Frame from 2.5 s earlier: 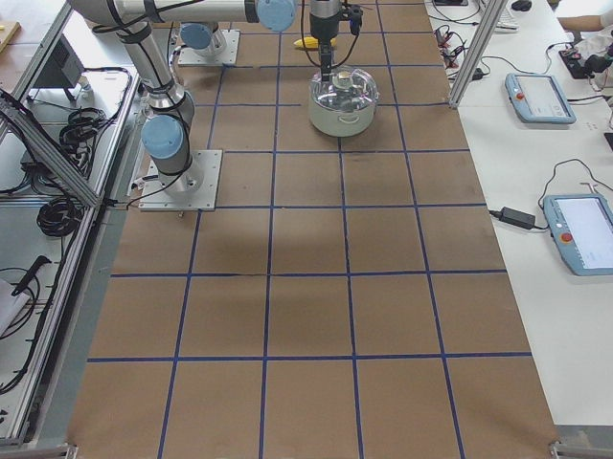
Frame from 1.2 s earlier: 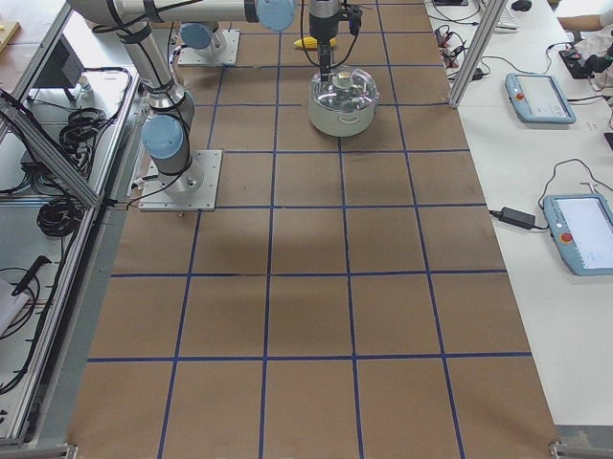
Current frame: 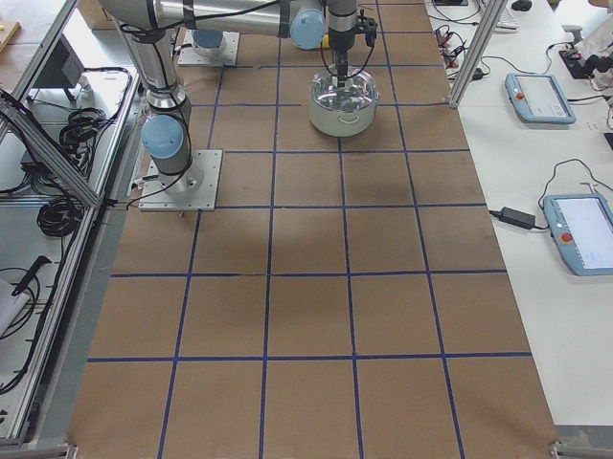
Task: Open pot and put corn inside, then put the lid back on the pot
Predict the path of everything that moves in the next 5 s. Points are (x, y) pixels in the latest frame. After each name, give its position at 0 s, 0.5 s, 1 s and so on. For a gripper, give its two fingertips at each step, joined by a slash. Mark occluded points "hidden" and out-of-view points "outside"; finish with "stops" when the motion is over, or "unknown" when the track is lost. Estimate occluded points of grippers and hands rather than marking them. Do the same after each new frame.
robot's left gripper: outside (324, 1)/(326, 11) (322, 14)/(325, 25) (321, 26)/(325, 37) (318, 36)/(322, 47) (319, 36)/(323, 47) (320, 33)/(324, 44) (319, 35)/(323, 46) (319, 37)/(323, 47) (320, 41)/(322, 46) (324, 27)/(325, 30)

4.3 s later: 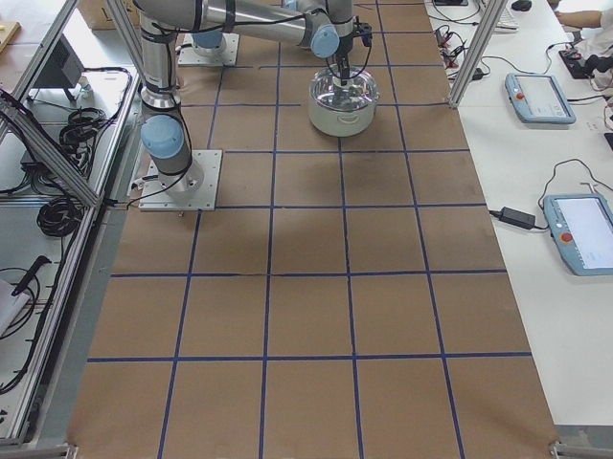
glass pot lid: (344, 88) (344, 88) (345, 87) (343, 85) (337, 78) (326, 83) (323, 85) stops
yellow corn cob: hidden hidden hidden hidden hidden (317, 15) (325, 29) (335, 47) (345, 64) (347, 79) (346, 92)
robot's left gripper: (320, 38)/(322, 47) (322, 38)/(323, 42) (325, 10)/(326, 13) (327, 6)/(328, 9) (327, 10)/(328, 13) (326, 16)/(328, 19) (327, 32)/(329, 35) (337, 47)/(339, 50) (349, 65)/(351, 68) (351, 76)/(353, 79) (355, 85)/(356, 88)
robot's right gripper: (342, 77)/(344, 85) (343, 75)/(346, 85) (344, 76)/(347, 84) (344, 70)/(347, 78) (339, 63)/(342, 72) (326, 67)/(327, 78) (315, 66)/(315, 77) (318, 67)/(319, 78) stops

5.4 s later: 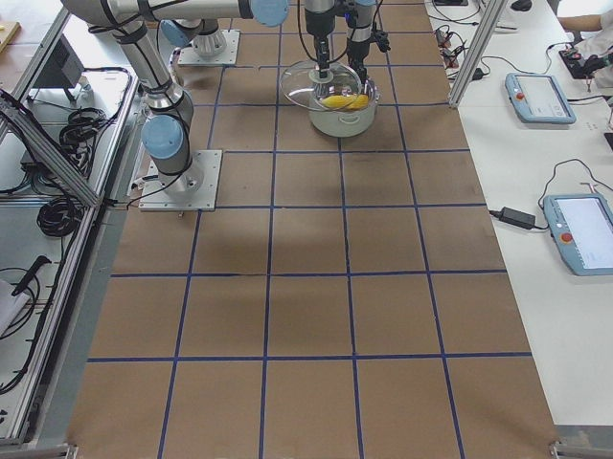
glass pot lid: (321, 85) (321, 84) (322, 83) (330, 80) (340, 82) (344, 85) stops
robot's left gripper: (353, 81)/(358, 91) (353, 70)/(358, 84) (346, 32)/(348, 45) outside/(330, 11) outside/(327, 3) outside outside outside outside outside/(326, 0) outside/(328, 3)
robot's right gripper: (322, 68)/(324, 77) (322, 67)/(324, 76) (322, 66)/(324, 76) (329, 62)/(331, 71) (342, 69)/(344, 78) (344, 70)/(346, 79) stops

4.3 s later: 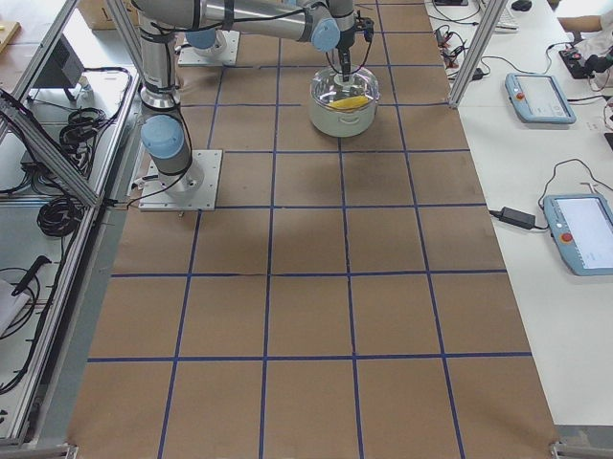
robot's right gripper: (345, 73)/(346, 81) (345, 74)/(346, 82) (344, 75)/(346, 83) (345, 75)/(346, 83) (344, 75)/(346, 83) (345, 69)/(348, 83) (352, 64)/(356, 80) (345, 64)/(346, 83) (338, 60)/(337, 80) (336, 61)/(336, 80) (331, 64)/(330, 83)

